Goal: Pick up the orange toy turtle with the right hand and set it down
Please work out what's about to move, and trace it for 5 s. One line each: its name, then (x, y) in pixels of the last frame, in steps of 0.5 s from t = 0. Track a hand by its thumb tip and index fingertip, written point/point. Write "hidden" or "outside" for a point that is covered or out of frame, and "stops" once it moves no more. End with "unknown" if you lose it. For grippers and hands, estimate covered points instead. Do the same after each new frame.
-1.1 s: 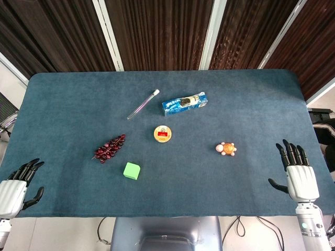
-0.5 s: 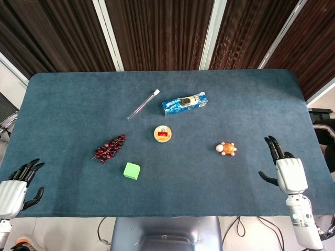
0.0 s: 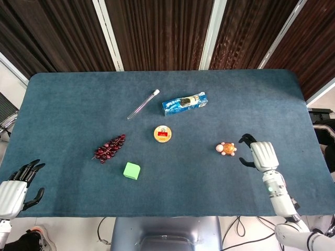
right robot hand: (240, 158)/(239, 142) (230, 155)/(229, 141) (228, 151)/(227, 142) (229, 150)/(227, 143) (228, 155)/(227, 139) (227, 161)/(226, 135) (227, 157)/(228, 145) (227, 154)/(229, 147) (226, 154)/(232, 152) (233, 162)/(237, 146) (253, 175)/(256, 140)

